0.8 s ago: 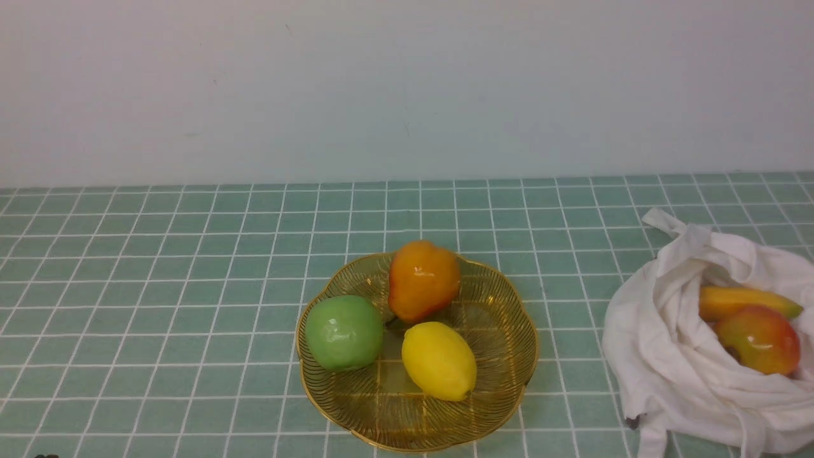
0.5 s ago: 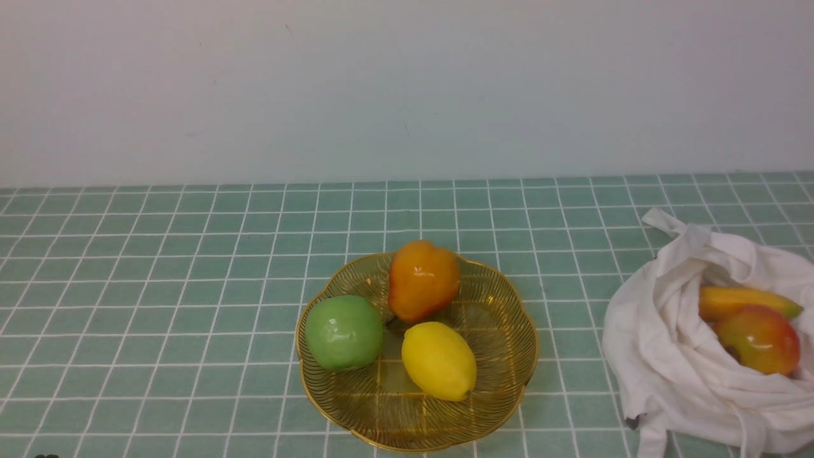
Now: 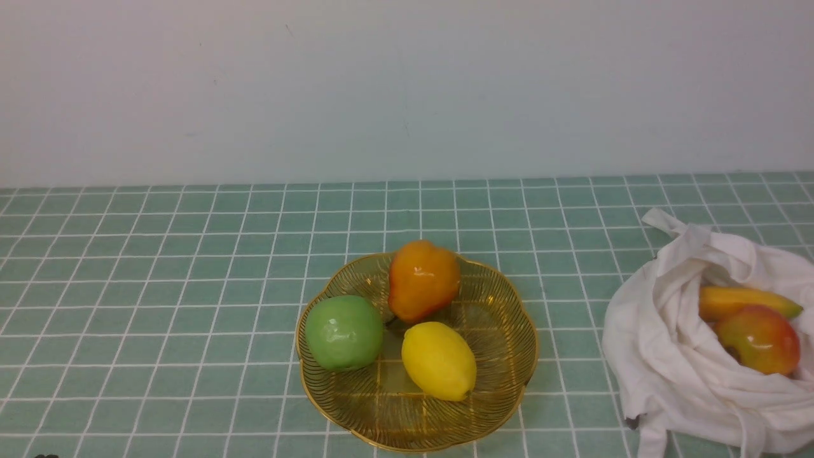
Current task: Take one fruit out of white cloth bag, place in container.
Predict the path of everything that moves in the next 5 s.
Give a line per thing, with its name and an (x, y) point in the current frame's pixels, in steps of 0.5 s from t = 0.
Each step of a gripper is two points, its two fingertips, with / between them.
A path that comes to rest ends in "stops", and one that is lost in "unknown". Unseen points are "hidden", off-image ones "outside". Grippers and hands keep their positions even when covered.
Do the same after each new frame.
red-yellow round fruit: (759, 341) (759, 341) (759, 341) (759, 341) (760, 341) (761, 341) (704, 324) (607, 296) (491, 310) (401, 367) (398, 383)
yellow lemon: (439, 361) (439, 361) (439, 361) (439, 361) (439, 361) (439, 361) (439, 361) (439, 361) (449, 352) (468, 335) (477, 333)
robot's right gripper: outside outside outside outside (775, 293)/outside (727, 322)/(807, 326) (725, 334)/(794, 336) (702, 209)/(774, 218) (432, 303)/(490, 287) (367, 348)/(426, 324) (376, 293)/(429, 266)

